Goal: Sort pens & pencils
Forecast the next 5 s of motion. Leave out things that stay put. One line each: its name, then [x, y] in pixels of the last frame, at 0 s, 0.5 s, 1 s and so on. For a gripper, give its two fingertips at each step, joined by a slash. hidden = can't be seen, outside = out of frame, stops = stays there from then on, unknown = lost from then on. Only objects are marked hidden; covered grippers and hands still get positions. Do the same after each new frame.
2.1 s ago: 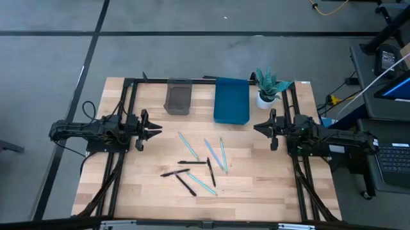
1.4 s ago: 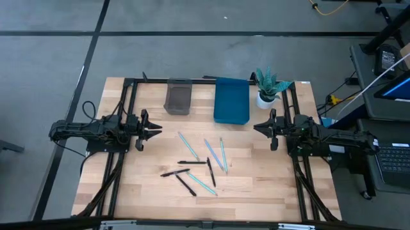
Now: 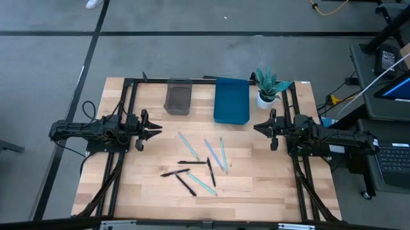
robot's left gripper: [163, 128]/[162, 132] [163, 128]/[162, 131] [163, 128]/[162, 131] [163, 128]/[162, 132] [162, 128]/[162, 131] [161, 117]/[162, 121] [167, 116]/[167, 120] [180, 127]/[180, 130] [186, 136]/[186, 139] [187, 137]/[187, 140] [187, 133]/[187, 136]
robot's right gripper: [253, 128]/[253, 126] [253, 128]/[253, 126] [253, 128]/[253, 127] [254, 129]/[253, 128] [258, 126]/[258, 124] [257, 119]/[256, 117] [252, 115]/[252, 113] [239, 122]/[239, 120] [231, 136]/[231, 134] [228, 137]/[229, 135] [228, 138]/[229, 137]

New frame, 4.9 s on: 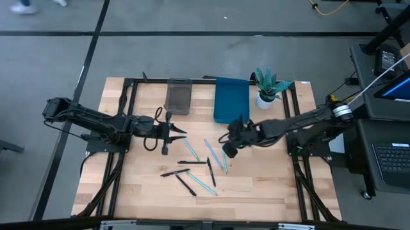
robot's right gripper: [228, 138]/[229, 136] [225, 140]/[227, 139] [223, 140]/[226, 137] [221, 145]/[227, 142] [221, 153]/[225, 151] [222, 153]/[227, 151] [227, 152]/[232, 150] [229, 152]/[233, 150] [230, 152]/[233, 151] [231, 152]/[232, 151] [227, 152]/[228, 151]

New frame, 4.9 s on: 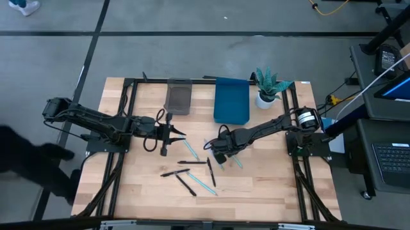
light teal pencil: [231, 154] hidden hidden hidden [234, 111] [234, 107] [233, 102] [231, 102] [232, 102] [235, 102] [238, 102]
robot's right gripper: [228, 152]/[230, 151] [223, 147]/[224, 146] [221, 131]/[222, 130] [225, 119]/[226, 118] [232, 113]/[233, 112] [233, 106]/[234, 105] [235, 100]/[236, 99] [230, 100]/[231, 99] [230, 97]/[230, 97] [232, 101]/[233, 100] [237, 101]/[237, 101]

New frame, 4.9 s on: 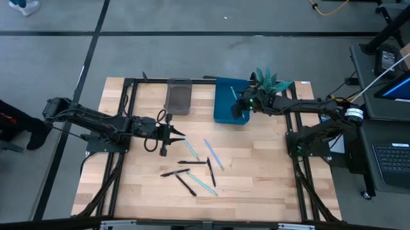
robot's left gripper: [186, 136]/[185, 139] [186, 136]/[185, 139] [186, 136]/[185, 139] [186, 136]/[185, 139] [186, 130]/[186, 132] [175, 130]/[175, 133] [171, 133]/[171, 135] [171, 133]/[171, 136] [171, 134]/[171, 136] [171, 137]/[170, 140] [168, 145]/[168, 148]
robot's right gripper: [236, 101]/[236, 100] [237, 105]/[238, 105] [235, 105]/[237, 104] [226, 99]/[228, 97] [224, 105]/[225, 102] [221, 119]/[222, 116] [220, 130]/[220, 128] [223, 140]/[224, 139] [215, 148]/[215, 148] [215, 157]/[215, 156] [215, 153]/[216, 151]

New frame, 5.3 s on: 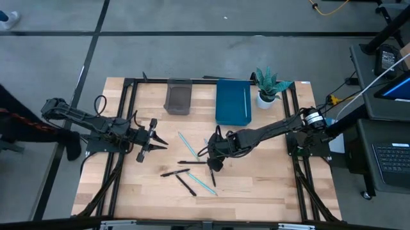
robot's right gripper: [214, 154]/[217, 150] [214, 154]/[217, 150] [213, 155]/[216, 151] [212, 156]/[215, 152] [212, 157]/[215, 153] [215, 157]/[216, 154] [216, 158]/[217, 155] [216, 156]/[217, 156] [216, 156]/[216, 155] [210, 156]/[211, 155] [211, 150]/[211, 149]

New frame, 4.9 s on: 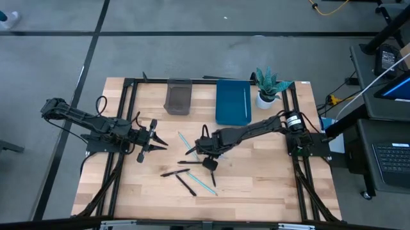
light blue pencil: [213, 149] hidden [212, 127] [214, 140] [217, 152] [207, 191] [204, 202] stops
robot's right gripper: [211, 152]/[211, 152] [210, 141]/[210, 140] [214, 126]/[215, 125] [225, 112]/[225, 112] [233, 104]/[234, 104] [225, 120]/[225, 119] [220, 136]/[220, 136] [211, 153]/[211, 152] [209, 168]/[208, 166] [203, 184]/[203, 182] [201, 192]/[200, 190]

